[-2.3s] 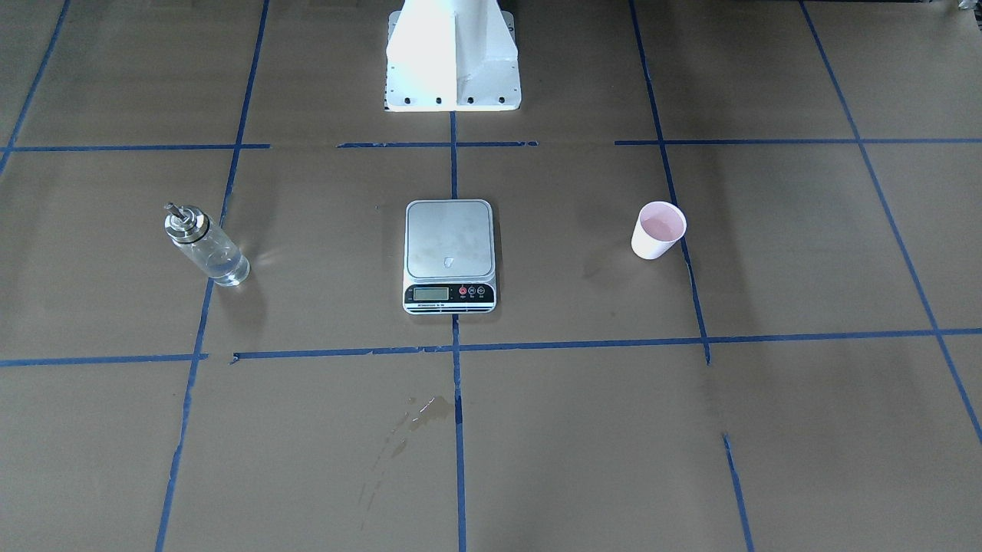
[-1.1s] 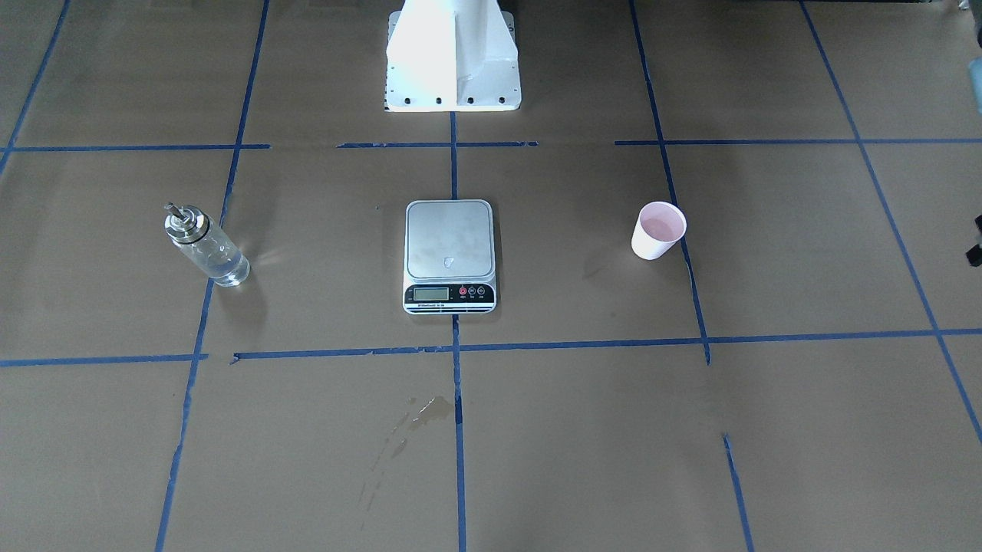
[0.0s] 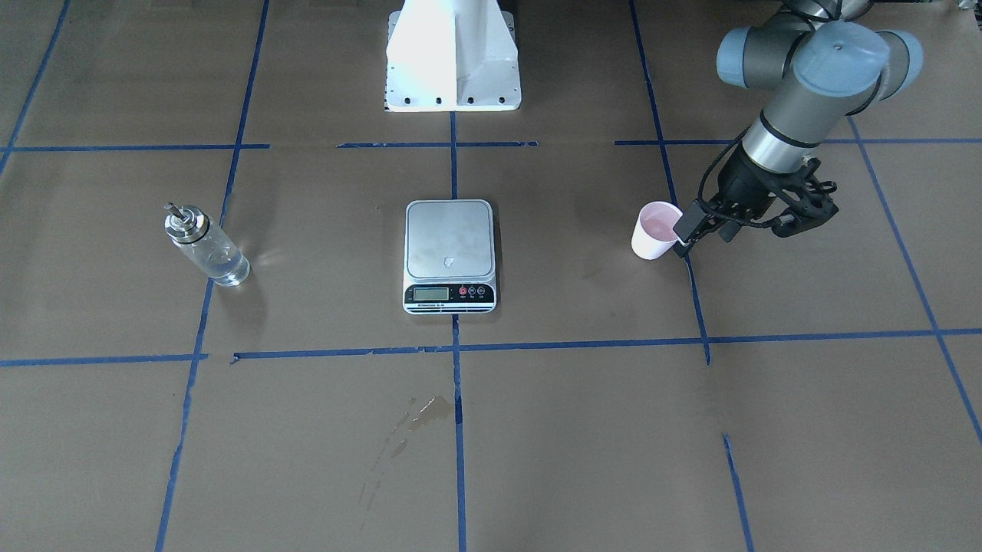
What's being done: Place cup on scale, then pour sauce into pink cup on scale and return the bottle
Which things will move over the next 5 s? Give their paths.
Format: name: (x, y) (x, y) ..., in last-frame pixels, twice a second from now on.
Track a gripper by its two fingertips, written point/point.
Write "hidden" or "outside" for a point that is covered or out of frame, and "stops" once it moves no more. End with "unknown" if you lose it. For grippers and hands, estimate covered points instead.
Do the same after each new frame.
pink cup: (658, 230) (658, 230) (658, 230) (658, 230) (658, 230) (658, 230) (658, 230) (657, 225) (656, 218) (634, 213) (548, 213)
robot's left gripper: (726, 244)/(683, 257) (716, 230)/(674, 245) (707, 209)/(665, 222) (706, 201)/(664, 213) (701, 210)/(659, 223) (698, 212)/(659, 224) (694, 217)/(660, 227) (682, 222)/(663, 228) (674, 217)/(673, 218) (664, 205)/(662, 205) (562, 201)/(561, 202)

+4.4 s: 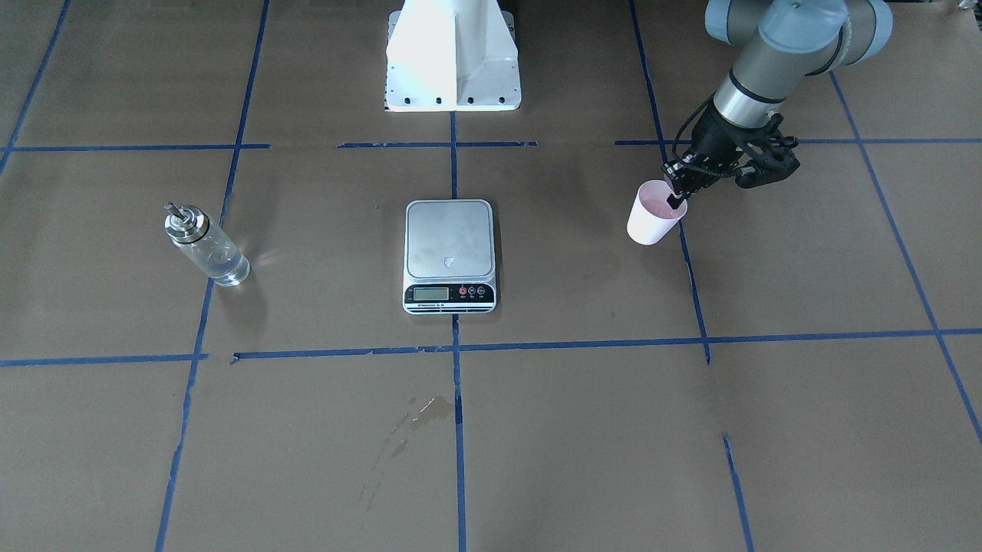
pink cup: (655, 213) (569, 213) (488, 213) (465, 217) (446, 219) stops
robot's left gripper: (673, 204)/(672, 205) (590, 202)/(589, 203) (504, 205)/(503, 206) (473, 215)/(472, 216) (462, 209)/(461, 210) (461, 207)/(460, 207) (469, 207)/(459, 212) (488, 181)/(447, 201) (512, 160)/(461, 179) (571, 171)/(516, 191) (632, 183)/(576, 202)
robot's right gripper: outside outside outside outside outside outside outside outside outside outside (137, 143)/(73, 143)

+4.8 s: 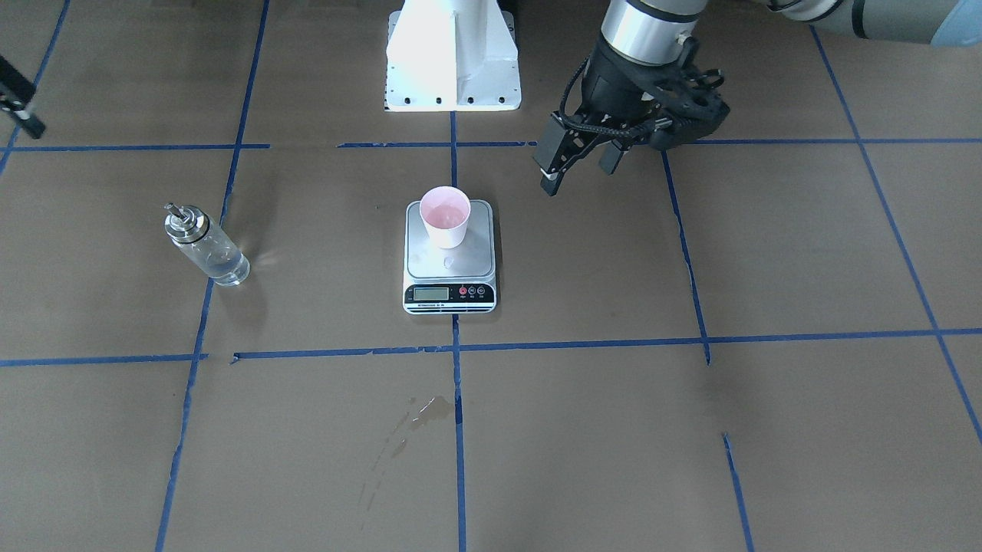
robot's left gripper: (605, 176)/(551, 195) (668, 195)/(611, 212) (723, 211)/(660, 223) (818, 231)/(747, 233) (892, 243)/(813, 238) (920, 247)/(838, 242) stops
robot's right gripper: (61, 135)/outside (199, 147)/(138, 148) (229, 159)/(167, 161) (234, 196)/(173, 199) (229, 215)/(170, 218) (244, 227)/(186, 230) (249, 234)/(191, 237) (242, 240)/(184, 241) (245, 246)/(185, 248) (241, 255)/(183, 256) (246, 260)/(203, 262)

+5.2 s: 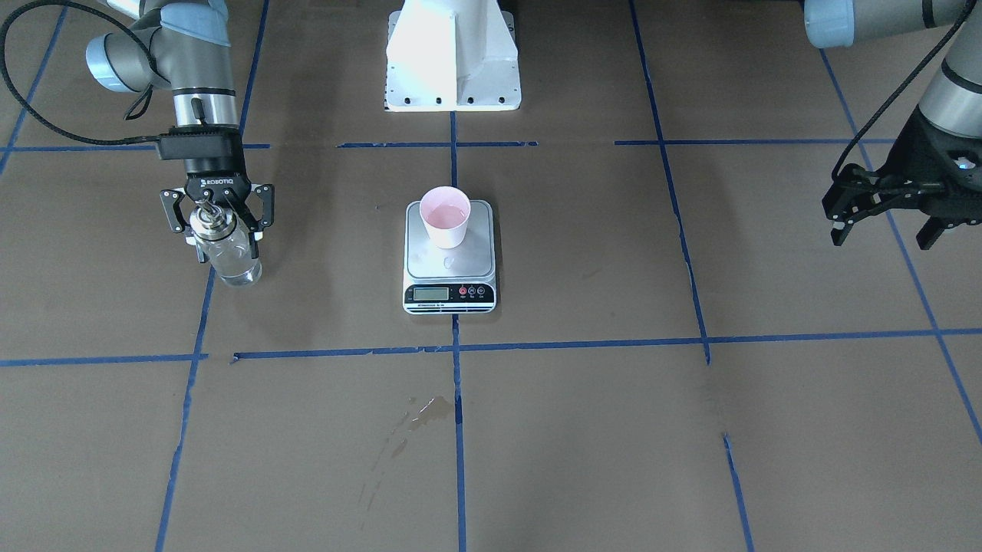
clear glass bottle with metal spout: (227, 245) (263, 233) (297, 222) (309, 216) (321, 209) (330, 207) (333, 213) stops
robot's left gripper: (924, 248)/(842, 244) (946, 244)/(864, 241) outside/(925, 231) outside outside stops
robot's right gripper: (253, 259)/(208, 262) (302, 243)/(254, 249) (327, 236)/(280, 239) (339, 223)/(301, 219) (338, 223)/(313, 215) (337, 222)/(322, 214) (340, 230)/(331, 224) (337, 237)/(332, 229) (334, 232)/(339, 222) stops

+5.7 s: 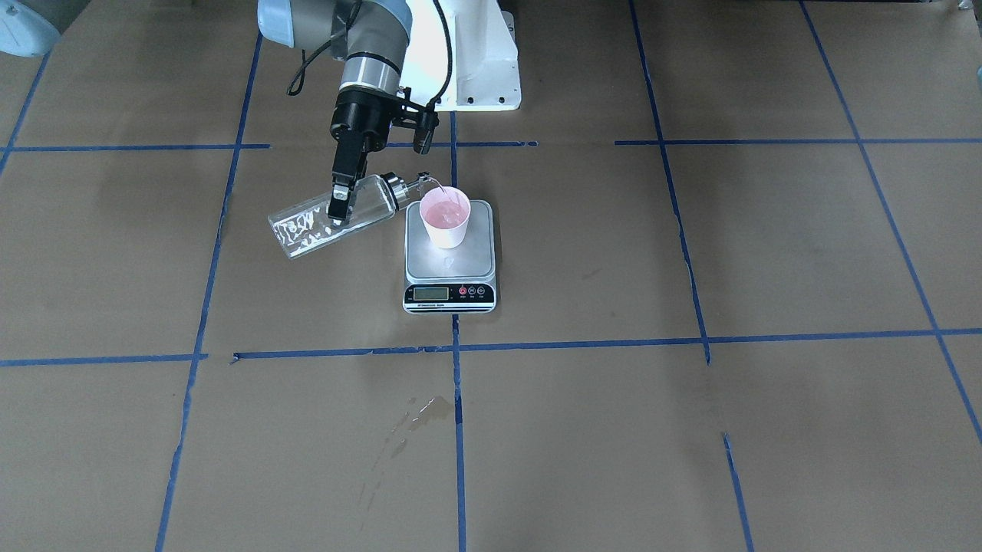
clear glass bottle with metal spout: (341, 213) (332, 198) (323, 182) (297, 179) (256, 192) (212, 228) (188, 247) (183, 251) stops
robot's right gripper: (339, 233)/(337, 220) (352, 226)/(334, 215) (352, 202)/(318, 195) (317, 193)/(271, 194) (287, 206)/(241, 214) (232, 245)/(186, 249) (219, 260)/(177, 261) (212, 265)/(170, 265) stops

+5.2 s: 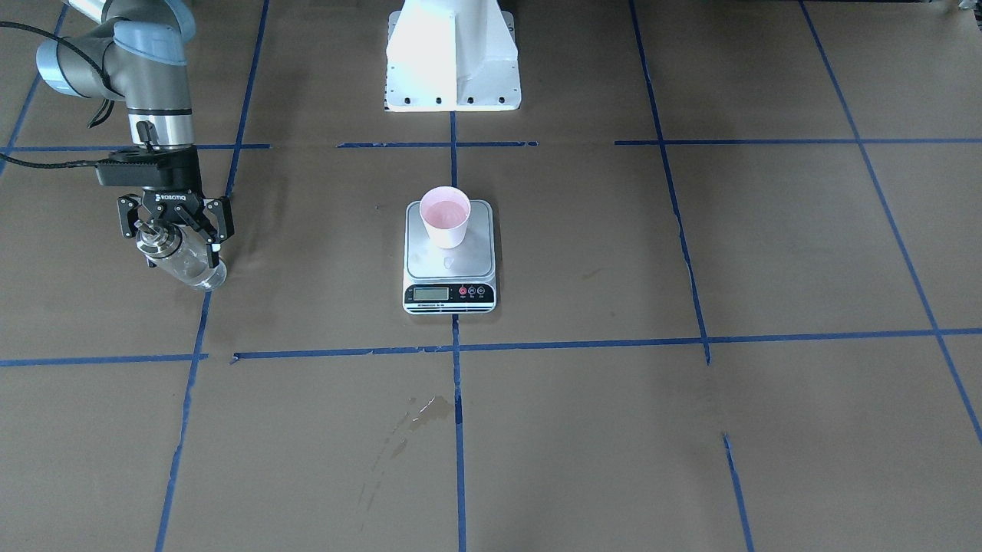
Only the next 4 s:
robot's right gripper: (209, 269)/(164, 268) (217, 264)/(158, 263) (220, 238)/(159, 233) (227, 194)/(166, 183) (246, 135)/(183, 124) (226, 110)/(157, 106) (110, 134)/(32, 144) outside outside

